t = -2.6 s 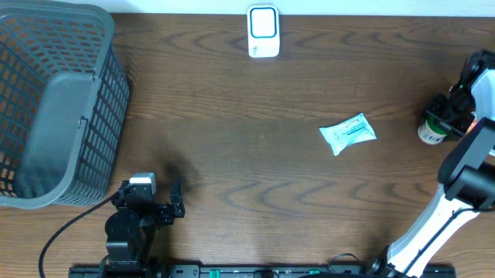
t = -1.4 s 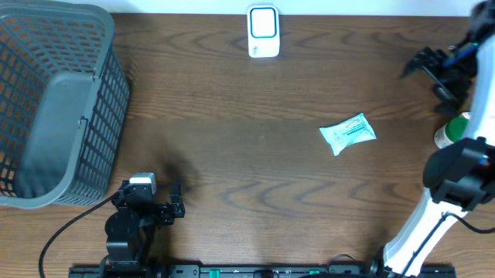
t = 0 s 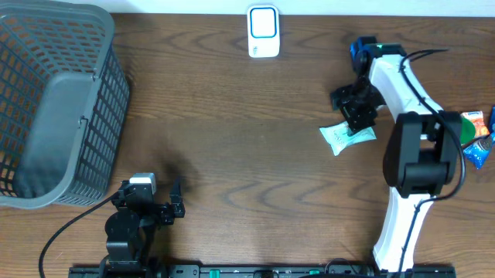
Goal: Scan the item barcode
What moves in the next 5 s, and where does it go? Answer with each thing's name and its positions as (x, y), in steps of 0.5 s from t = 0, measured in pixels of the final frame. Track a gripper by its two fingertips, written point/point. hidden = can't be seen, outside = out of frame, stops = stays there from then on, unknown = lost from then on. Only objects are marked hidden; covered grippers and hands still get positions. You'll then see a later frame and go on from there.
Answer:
light teal wipes packet: (348, 134) (347, 133) (330, 119) (301, 95) (294, 90) (287, 85) (280, 89) (276, 106) (323, 120) (383, 107) (343, 6)
robot's right gripper: (337, 114)/(350, 135) (345, 131)/(347, 134) (320, 111)/(323, 112) (292, 94)/(293, 94) (285, 81)/(285, 80) (282, 80)/(282, 78) (284, 87)/(284, 88) (275, 106)/(275, 106) (325, 115)/(328, 116) (388, 84)/(393, 85) (336, 16)/(340, 16)

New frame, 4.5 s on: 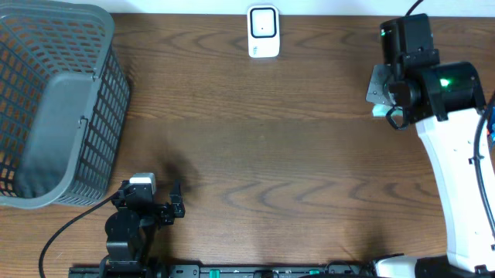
light teal wipes packet: (383, 107) (343, 6) hidden hidden hidden (261, 11) (302, 44) (344, 77) (397, 99) (435, 107) (438, 107)
robot's right gripper: (388, 84)/(393, 85) (336, 16)/(340, 16) outside (262, 10)/(265, 8) (254, 23)/(256, 21) (256, 21)/(258, 19) (252, 47)/(253, 45) (324, 76)/(327, 74) (412, 83)/(416, 83) (437, 100)/(458, 107) (438, 52)/(486, 67)

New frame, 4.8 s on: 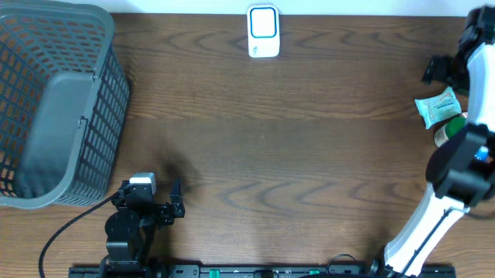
robot's left gripper: (138, 179)/(177, 180) (138, 179)/(177, 180) (138, 179)/(177, 180) (138, 179)/(177, 180) (138, 179)/(177, 180) (138, 179)/(177, 180) (138, 179)/(177, 180) (138, 179)/(177, 180) (138, 179)/(177, 180) (135, 174)/(175, 174) (134, 159)/(175, 159)
robot's right gripper: (435, 76)/(476, 90) (457, 46)/outside (477, 58)/outside outside (485, 91)/outside (416, 134)/(458, 141) (391, 145)/(427, 155) (378, 152)/(413, 163) stops

